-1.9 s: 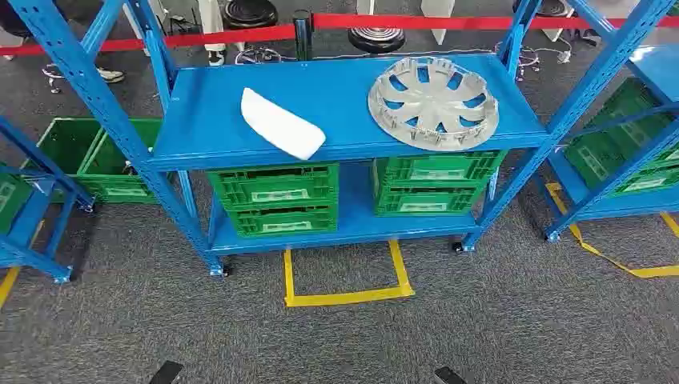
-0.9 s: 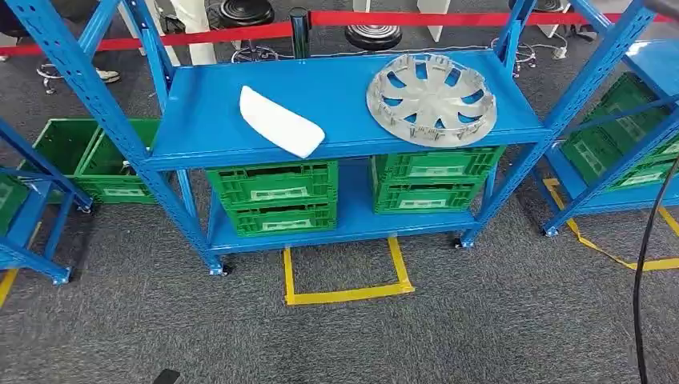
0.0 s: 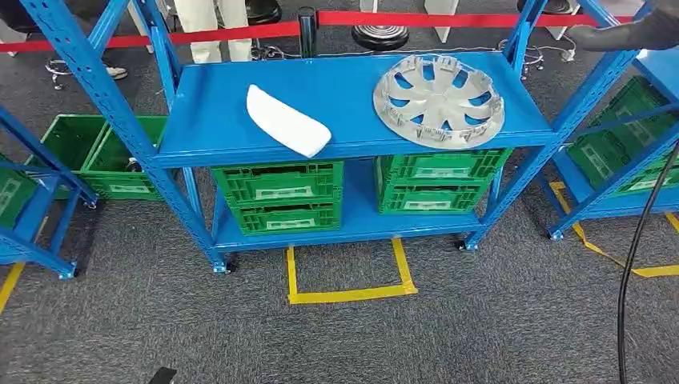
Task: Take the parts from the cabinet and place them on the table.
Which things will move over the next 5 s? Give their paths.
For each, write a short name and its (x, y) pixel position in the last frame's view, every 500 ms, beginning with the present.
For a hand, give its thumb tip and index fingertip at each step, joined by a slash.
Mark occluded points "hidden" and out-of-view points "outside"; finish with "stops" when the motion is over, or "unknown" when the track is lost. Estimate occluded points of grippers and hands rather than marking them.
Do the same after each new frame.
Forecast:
silver wheel hubcap: (438, 102) (437, 102) (437, 101) (436, 101) (436, 101) (436, 101) (437, 102) (441, 103) (443, 114) (444, 124) (436, 135)
right robot hand: (567, 33)/(615, 0) (546, 42)/(599, 0) (538, 41)/(591, 0) (530, 40)/(582, 0) (522, 39)/(573, 0) (519, 39)/(571, 0) (519, 39)/(571, 0) (522, 39)/(573, 0) (523, 45)/(573, 0) (525, 51)/(573, 0) (518, 49)/(565, 0)

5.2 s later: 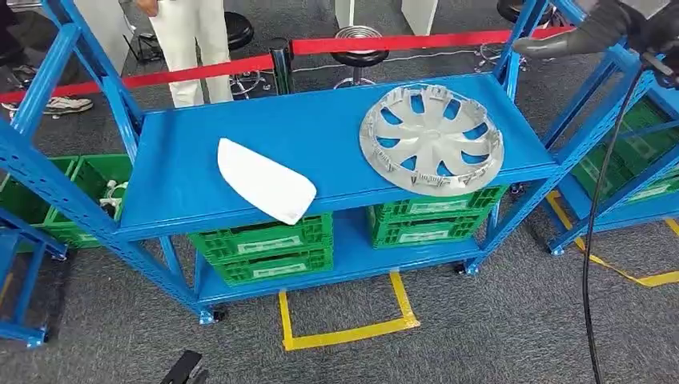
silver wheel hubcap: (431, 140) (438, 155) (446, 170) (459, 176) stops
right robot hand: (512, 46)/(560, 0) (507, 67)/(552, 12) (501, 89)/(544, 23) (515, 84)/(558, 17) (512, 104)/(539, 34) (488, 165)/(459, 93) (480, 188)/(433, 126) (475, 202)/(432, 146) (480, 223)/(442, 175) (497, 239)/(458, 191) (504, 254)/(465, 206)
left robot hand: (206, 370)/(196, 382) outside outside (189, 369)/(179, 382) (196, 364)/(186, 382) (210, 351)/(197, 382) stops

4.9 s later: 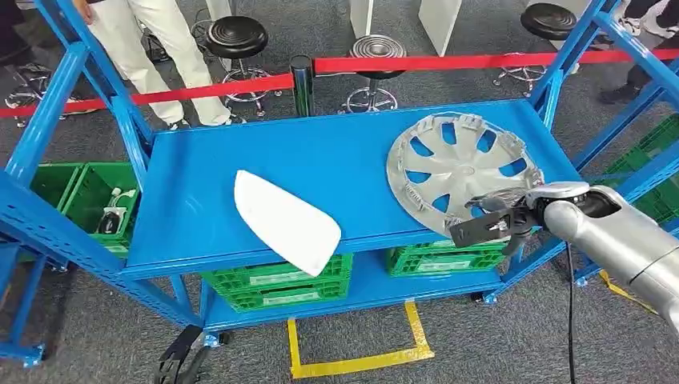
silver wheel hubcap: (465, 177) (462, 176) (461, 176) (459, 173) (458, 170) (458, 170) (459, 169) (454, 168) (437, 165) (409, 158) (418, 131)
right robot hand: (505, 252)/(466, 205) (501, 259)/(464, 210) (497, 260)/(462, 210) (483, 249)/(454, 201) (468, 238)/(446, 191) (462, 231)/(443, 193) (462, 225)/(445, 194) (456, 220)/(437, 195) (426, 209)/(405, 188) (404, 192)/(378, 171) (424, 151)/(400, 119)
left robot hand: (207, 348)/(194, 379) (207, 348)/(194, 379) (209, 348)/(196, 379) (207, 350)/(194, 381) (205, 353)/(192, 382) (205, 352)/(194, 382) (207, 351)/(197, 382) (211, 349)/(200, 380) (212, 348)/(202, 379) (213, 349)/(203, 380) (209, 355)/(215, 378)

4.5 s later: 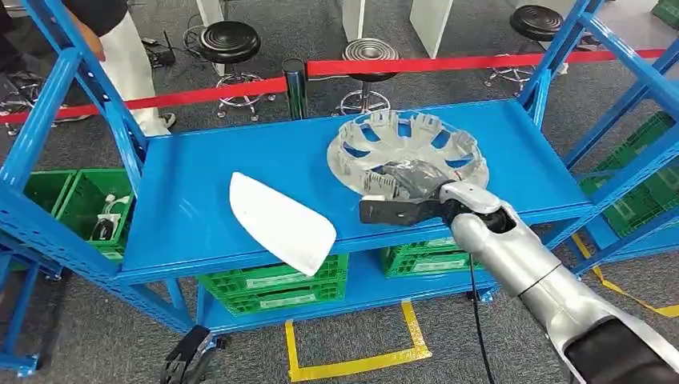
silver wheel hubcap: (407, 158) (419, 130) (431, 101) (511, 49) (569, 18) (560, 15) (529, 22) (490, 24) (435, 24) (397, 24) (378, 25)
right robot hand: (402, 191)/(377, 170) (425, 148)/(402, 116) (448, 106)/(427, 62) (557, 33)/(545, 10) (622, 3)/(615, 0) (615, 0)/(612, 4) (592, 0)/(589, 11) (571, 0)/(562, 12) (552, 0)/(542, 13) (539, 0)/(528, 13) (530, 0)/(516, 13)
left robot hand: (213, 349)/(203, 380) (209, 356)/(216, 378) (205, 362)/(229, 377) (202, 369)/(219, 382) (198, 378)/(209, 382) outside outside outside outside outside outside

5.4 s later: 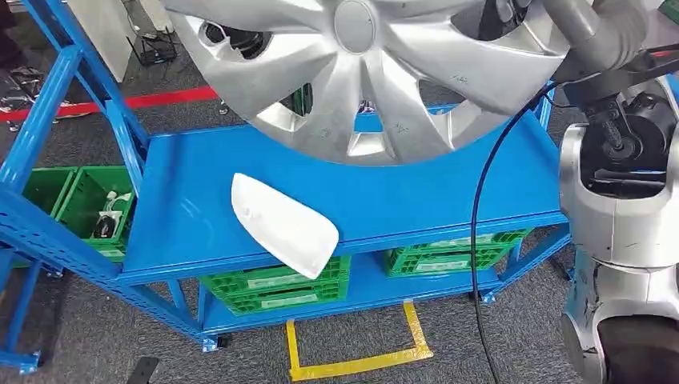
silver wheel hubcap: (363, 25) (360, 27) (360, 30) (364, 31) (350, 29) (355, 23) (361, 17) (365, 26) (361, 39) (352, 53) (349, 42)
right robot hand: (522, 0)/(506, 13) (514, 0)/(500, 15) (511, 0)/(498, 17) (511, 0)/(498, 19) (495, 0)/(481, 18) (498, 0)/(485, 13) (502, 0)/(489, 8) (498, 0)/(486, 16) (486, 1)/(474, 29) (464, 10)/(453, 46) (440, 12)/(427, 51)

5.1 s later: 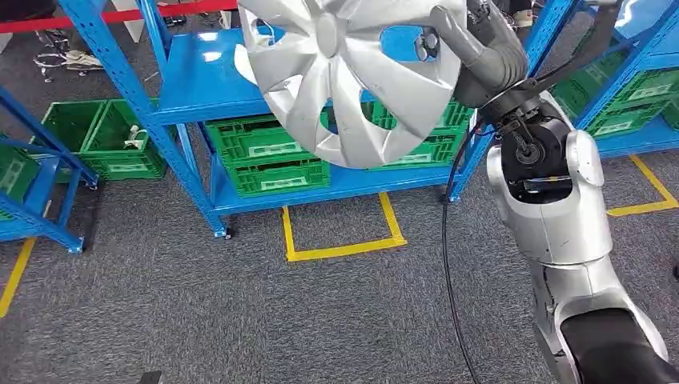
silver wheel hubcap: (349, 37) (356, 49) (348, 39) (353, 43) (336, 46) (329, 49) (317, 53) (308, 57) (311, 60) stops
right robot hand: (435, 11)/(421, 51) (440, 23)/(428, 59) (426, 15)/(415, 53) (438, 17)/(425, 53) (421, 19)/(412, 54) (416, 22)/(408, 56) (403, 28)/(396, 62) (393, 33)/(387, 68) (398, 37)/(393, 72) stops

